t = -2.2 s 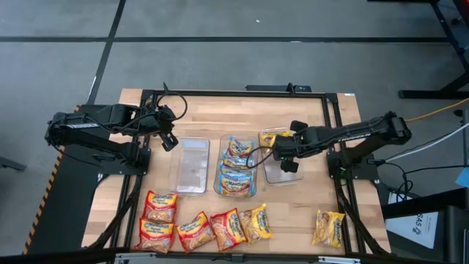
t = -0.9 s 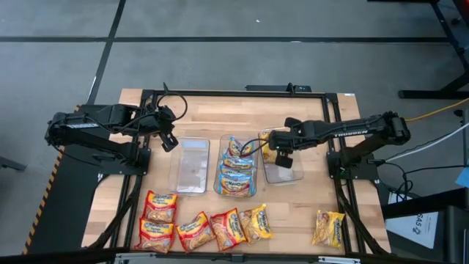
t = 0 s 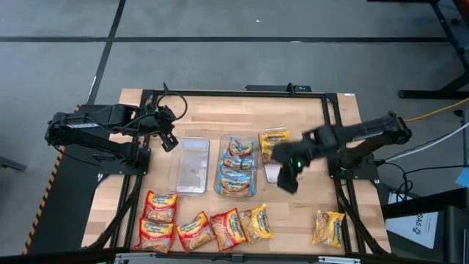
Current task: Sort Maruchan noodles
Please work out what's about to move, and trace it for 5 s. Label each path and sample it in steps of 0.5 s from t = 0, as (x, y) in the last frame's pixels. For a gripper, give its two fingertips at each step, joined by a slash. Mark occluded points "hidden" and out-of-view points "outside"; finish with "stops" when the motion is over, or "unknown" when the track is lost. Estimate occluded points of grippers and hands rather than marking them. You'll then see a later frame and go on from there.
robot's left gripper: (175, 127)/(175, 127) (175, 127)/(175, 127) (175, 130)/(175, 130) (175, 132)/(175, 132) (176, 132)/(176, 132) (219, 186)/(219, 186) (241, 230)/(240, 234) (244, 226)/(243, 232) (260, 233)/(257, 240) (250, 241)/(247, 247) (247, 228)/(246, 234)
robot's right gripper: (279, 179)/(279, 177) (283, 215)/(284, 214) (271, 225)/(273, 223) (262, 229)/(268, 226) (262, 228)/(268, 225) (264, 231)/(268, 227) (269, 230)/(273, 225) (272, 226)/(276, 221) (273, 226)/(278, 221) (276, 228)/(281, 223) (279, 224)/(284, 219)

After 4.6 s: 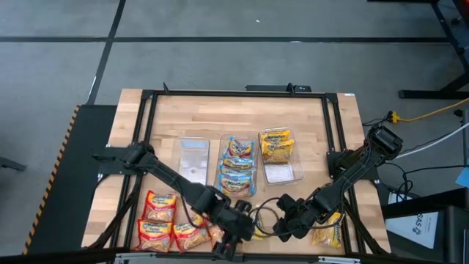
yellow Maruchan noodle packet: (250, 225) (250, 225) (250, 225) (250, 225) (250, 226) (251, 226) (253, 225) (256, 222) (259, 219) (263, 203) (267, 186)
robot's left gripper: (244, 238)/(241, 244) (247, 227)/(245, 233) (247, 226)/(246, 232) (248, 219)/(248, 225) (245, 225)/(245, 231) (245, 226)/(245, 231) (247, 228)/(247, 229) (250, 229)/(250, 229) (255, 220)/(255, 220) (265, 187)/(265, 187) (265, 182)/(265, 182)
robot's right gripper: (277, 228)/(282, 222) (282, 219)/(288, 214) (304, 201)/(311, 197) (304, 189)/(310, 185) (304, 189)/(310, 185) (303, 189)/(310, 185) (303, 189)/(310, 185) (304, 189)/(310, 185) (304, 188)/(310, 185) (297, 169)/(303, 167) (291, 170)/(296, 167)

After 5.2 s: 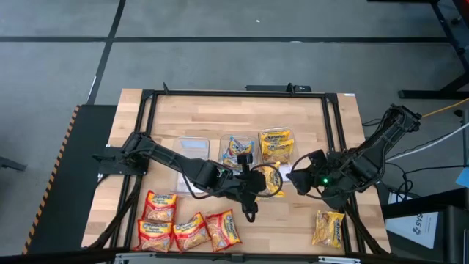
yellow Maruchan noodle packet: (268, 180) (260, 180) (255, 181) (254, 183) (261, 176) (279, 156) (287, 147) (280, 152) (277, 157) (277, 163) (278, 165)
robot's left gripper: (265, 181)/(265, 181) (259, 178)/(259, 178) (258, 182)/(258, 182) (255, 180)/(255, 180) (247, 191)/(247, 191) (227, 198)/(227, 198) (209, 184)/(209, 184) (213, 173)/(213, 173) (216, 162)/(216, 162) stops
robot's right gripper: (287, 175)/(292, 172) (275, 183)/(278, 181) (259, 179)/(261, 178) (259, 179)/(259, 179) (261, 160)/(261, 160) (288, 136)/(288, 136) (293, 141)/(293, 141) (285, 149)/(285, 149) (279, 149)/(279, 148) (281, 150)/(282, 144) (294, 163)/(296, 158)

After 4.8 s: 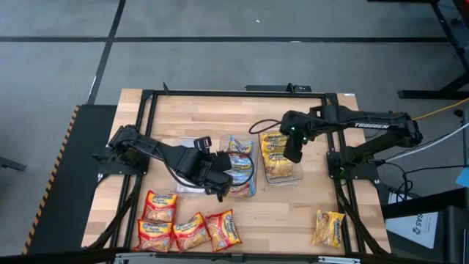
yellow Maruchan noodle packet: (328, 228) (328, 228) (328, 228) (328, 228) (328, 228) (327, 229) (321, 224) (299, 215) (293, 214) stops
robot's left gripper: (217, 162)/(217, 162) (213, 167)/(213, 167) (212, 172)/(212, 172) stops
robot's right gripper: (285, 147)/(287, 141) (315, 185)/(318, 180) (330, 215)/(334, 209) (331, 236)/(335, 230) (327, 235)/(332, 230) (327, 238)/(329, 235) (319, 231)/(320, 231) (296, 217)/(296, 217) stops

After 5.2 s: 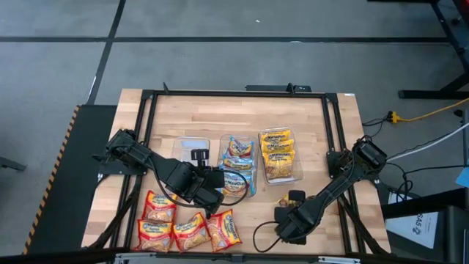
yellow Maruchan noodle packet: (293, 212) (296, 209) (298, 208) (298, 208) (298, 208) (297, 209) (294, 211) (292, 211) (297, 208) (300, 179) (293, 153)
robot's right gripper: (292, 221)/(293, 215) (299, 220)/(302, 211) (304, 210)/(309, 202) (326, 202)/(333, 197) (314, 196)/(320, 193) (306, 204)/(313, 201) (299, 212)/(305, 210) (299, 208)/(299, 208) (302, 216)/(302, 216) (307, 177)/(307, 177) (300, 149)/(300, 149)

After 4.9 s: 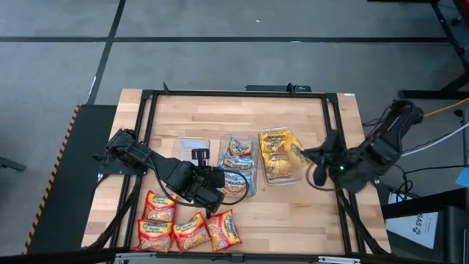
yellow Maruchan noodle packet: (295, 152) (287, 159) (284, 169) (281, 171) stops
robot's left gripper: (211, 174)/(211, 174) (211, 174)/(211, 174) (211, 174)/(211, 174) (211, 173)/(211, 174) (211, 174)/(211, 174) (167, 188)/(167, 188) (160, 198)/(161, 202) (159, 198)/(160, 204) (161, 198)/(162, 202) (155, 202)/(155, 202) (154, 199)/(155, 201)
robot's right gripper: (302, 151)/(302, 151) (294, 154)/(294, 154) (287, 171)/(287, 171) (283, 177)/(284, 176) (278, 179)/(280, 174) (270, 192)/(271, 187) (267, 192)/(268, 186) (266, 197)/(268, 192) stops

